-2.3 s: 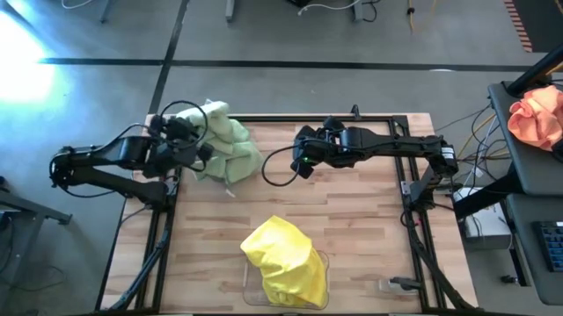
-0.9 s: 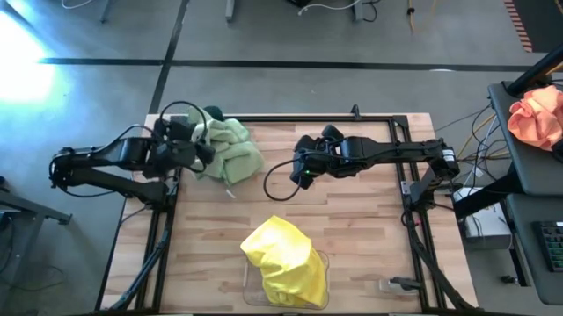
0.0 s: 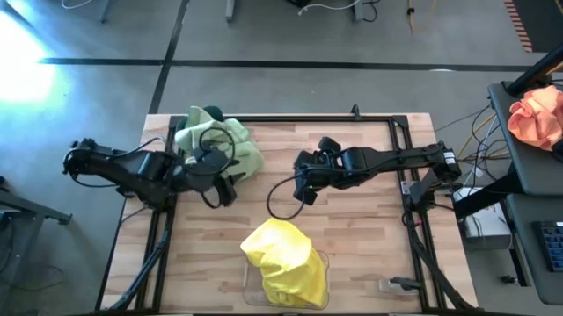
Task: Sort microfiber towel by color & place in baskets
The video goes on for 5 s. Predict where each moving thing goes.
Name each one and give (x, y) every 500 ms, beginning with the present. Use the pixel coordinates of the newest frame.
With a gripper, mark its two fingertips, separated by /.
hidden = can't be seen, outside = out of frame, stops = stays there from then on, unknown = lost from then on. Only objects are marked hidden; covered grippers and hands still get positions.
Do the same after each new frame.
robot's left gripper: (241, 163)/(246, 173) (223, 165)/(227, 177) (203, 176)/(206, 189) stops
robot's right gripper: (301, 170)/(305, 163) (303, 177)/(306, 168) (311, 173)/(314, 165) (322, 183)/(325, 175) (331, 186)/(333, 179) (337, 185)/(338, 178) (344, 182)/(345, 176) (349, 180)/(350, 174) (346, 181)/(348, 175) (343, 186)/(345, 178) (344, 191)/(346, 184)

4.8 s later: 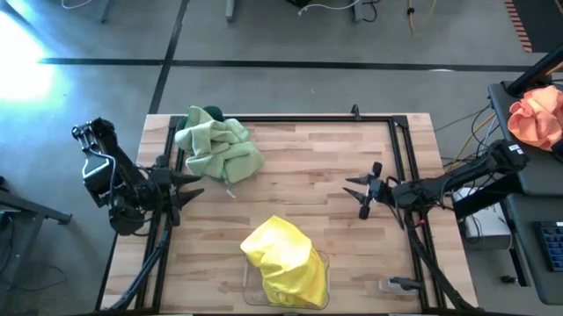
robot's left gripper: (202, 179)/(204, 189) (202, 179)/(205, 189) (202, 179)/(205, 190) (202, 179)/(205, 190) (202, 180)/(205, 190) (207, 196)/(208, 207) (191, 222)/(183, 234) (175, 222)/(164, 232) (170, 219)/(160, 229) (170, 225)/(159, 234) (170, 230)/(159, 239)
robot's right gripper: (343, 187)/(346, 179) (347, 190)/(348, 183) (358, 185)/(359, 178) (368, 184)/(367, 177) (376, 187)/(374, 179) (377, 188)/(374, 180) (376, 188)/(373, 181) stops

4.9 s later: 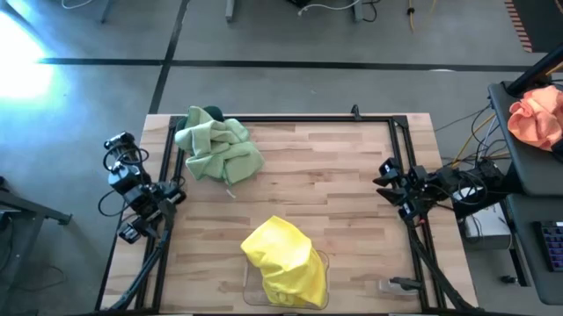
robot's left gripper: (169, 229)/(159, 238) (174, 232)/(164, 241) (189, 217)/(182, 228) (210, 171)/(210, 181) (214, 154)/(217, 161) (208, 141)/(213, 147) (204, 134)/(208, 140) (205, 137)/(210, 144) (206, 142)/(210, 149) (214, 155)/(214, 163) (215, 170)/(211, 179)
robot's right gripper: (373, 190)/(370, 183) (372, 191)/(369, 184) (372, 191)/(369, 184) (371, 192)/(368, 185) (371, 192)/(368, 184) (371, 192)/(368, 184) (370, 192)/(368, 185) (366, 195)/(363, 188) (362, 196)/(360, 189) stops

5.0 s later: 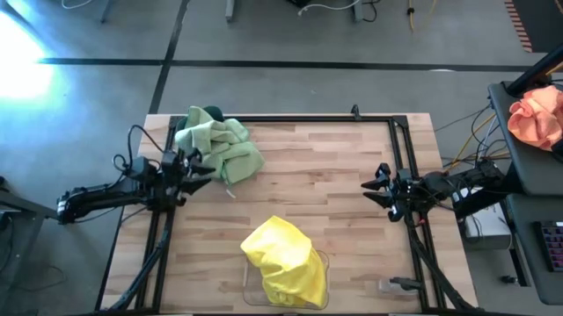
robot's left gripper: (215, 170)/(211, 179) (214, 187)/(208, 195) (219, 190)/(213, 198) (221, 190)/(216, 198) stops

